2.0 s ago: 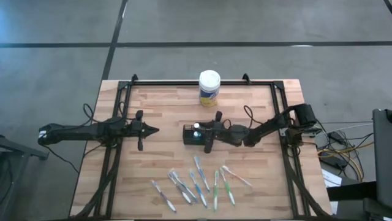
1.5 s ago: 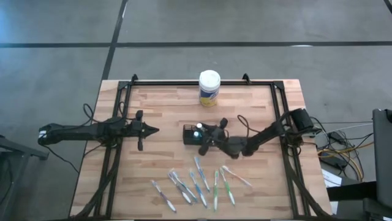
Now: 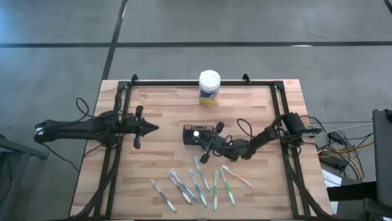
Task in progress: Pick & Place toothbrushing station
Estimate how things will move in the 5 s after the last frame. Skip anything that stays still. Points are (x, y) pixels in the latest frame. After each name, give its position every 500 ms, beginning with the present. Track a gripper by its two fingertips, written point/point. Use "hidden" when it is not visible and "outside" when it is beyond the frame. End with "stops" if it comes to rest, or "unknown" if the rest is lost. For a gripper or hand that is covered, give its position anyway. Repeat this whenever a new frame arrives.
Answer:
small blue bottle with white cap: (197, 138) (198, 141) (200, 144) (203, 133) (201, 134) (198, 134) (201, 138) stops
robot's left gripper: (160, 128)/(160, 129) (172, 129)/(170, 138) (183, 131)/(180, 142) (173, 120)/(174, 124) (167, 120)/(167, 121) (166, 121)/(166, 122) (166, 121)/(166, 121) (166, 121)/(166, 121) (164, 123)/(164, 124) (161, 129)/(161, 129) (156, 124)/(156, 125)
robot's right gripper: (194, 135)/(195, 132) (197, 143)/(197, 139) (198, 141)/(198, 137) (200, 129)/(203, 126) (196, 128)/(199, 126) (195, 129)/(197, 127) (196, 130)/(200, 127) (196, 129)/(199, 127) (212, 128)/(212, 128) (232, 130)/(232, 130) (249, 126)/(249, 126)

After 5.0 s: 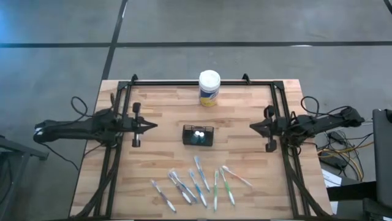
purple and white toothbrush: (164, 196) (164, 196) (164, 196) (164, 196) (164, 196) (164, 196) (164, 196) (164, 196) (162, 190) (167, 168) (176, 145)
robot's left gripper: (156, 124)/(156, 125) (153, 125)/(153, 125) (153, 129)/(153, 129) (159, 137)/(159, 138) (160, 165)/(159, 168) (158, 177)/(154, 184) (164, 187)/(159, 194) (163, 189)/(158, 195) (160, 190)/(160, 190) (162, 163)/(162, 163) (171, 132)/(171, 132)
robot's right gripper: (249, 126)/(249, 126) (249, 131)/(249, 131) (249, 133)/(249, 133) (249, 133)/(249, 133) (249, 134)/(249, 134) (249, 134)/(249, 134) (249, 134)/(249, 134) (249, 134)/(249, 134) (249, 134)/(249, 134) (250, 133)/(250, 132) (250, 130)/(250, 129)

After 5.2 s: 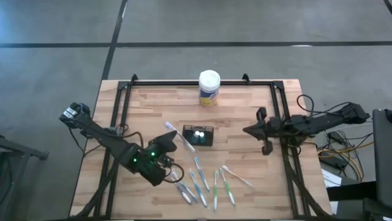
purple and white toothbrush: (180, 137) (190, 139) (194, 138) (195, 136) (196, 135) (196, 136) (206, 134) (228, 127) (250, 120) (258, 120) (256, 121)
robot's left gripper: (175, 131)/(175, 131) (186, 132)/(186, 132) (188, 130)/(188, 130) (189, 128)/(189, 128) (190, 127)/(190, 127) (192, 128)/(191, 128) (184, 132)/(184, 134) (163, 134)/(163, 135) (154, 134)/(154, 134) (150, 128)/(150, 129) (151, 128)/(151, 129)
robot's right gripper: (242, 130)/(242, 130) (216, 137)/(214, 129) (198, 138)/(195, 129) (196, 141)/(193, 134) (195, 139)/(194, 135) (195, 137)/(195, 137) (201, 133)/(201, 132) (230, 120)/(230, 120) (252, 117)/(252, 117) (253, 121)/(253, 121) (255, 122)/(255, 121)

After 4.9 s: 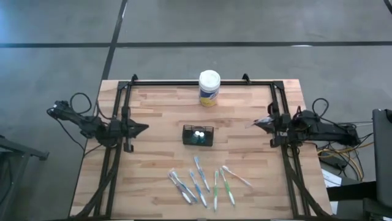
purple and white toothbrush: (258, 122) (247, 115) (234, 119) (221, 123) (208, 128) (205, 129) (206, 131) (207, 129) stops
robot's right gripper: (254, 123)/(254, 122) (242, 114)/(242, 114) (213, 114)/(213, 114) (209, 124)/(209, 124) (206, 127)/(206, 127) (204, 130)/(204, 129) (204, 131)/(205, 127) (213, 128)/(213, 121) (240, 144)/(239, 139) (242, 166)/(243, 160) (240, 179)/(241, 171)

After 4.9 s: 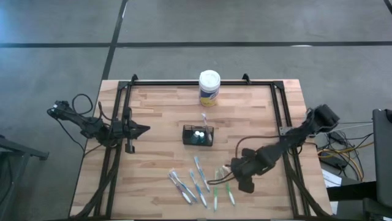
orange and white toothbrush: (237, 176) (237, 176) (238, 175) (239, 171) (242, 154) (252, 139) (261, 133) (264, 128) (238, 129) (204, 133) (184, 133)
robot's left gripper: (152, 130)/(152, 130) (152, 130)/(152, 130) (152, 130)/(152, 130) (152, 130)/(152, 130) (152, 130)/(152, 130) (152, 130)/(152, 130) (152, 130)/(152, 130) (151, 129)/(151, 129) (156, 126)/(157, 127) (165, 120)/(166, 129) (175, 120)/(176, 132)
robot's right gripper: (240, 178)/(240, 170) (238, 181)/(239, 173) (239, 179)/(240, 172) (241, 172)/(242, 171) (240, 155)/(240, 154) (250, 141)/(250, 140) (259, 136)/(259, 135) (258, 132)/(258, 132) (236, 134)/(236, 134) (202, 133)/(201, 133) (182, 134)/(182, 134)

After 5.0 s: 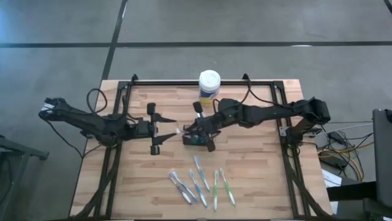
orange and white toothbrush: (184, 133) (183, 132) (183, 130) (183, 127) (183, 127) (180, 127) (170, 123) (159, 121) (144, 122) (141, 126) (145, 128)
robot's left gripper: (175, 120)/(176, 132) (178, 120)/(179, 132) (175, 119)/(176, 131) (183, 119)/(183, 135) (185, 120)/(185, 132) (186, 126)/(186, 127) (183, 126)/(183, 127) (158, 118)/(158, 119) (148, 124)/(148, 126) (152, 131)/(152, 132) (153, 130)/(153, 131)
robot's right gripper: (182, 134)/(182, 134) (181, 132)/(180, 132) (181, 129)/(181, 129) (181, 127)/(181, 127) (181, 127)/(181, 127) (181, 127)/(181, 127) (186, 128)/(185, 121) (213, 129)/(211, 122) (239, 127)/(239, 126) (240, 125)/(240, 124) (243, 130)/(243, 130)

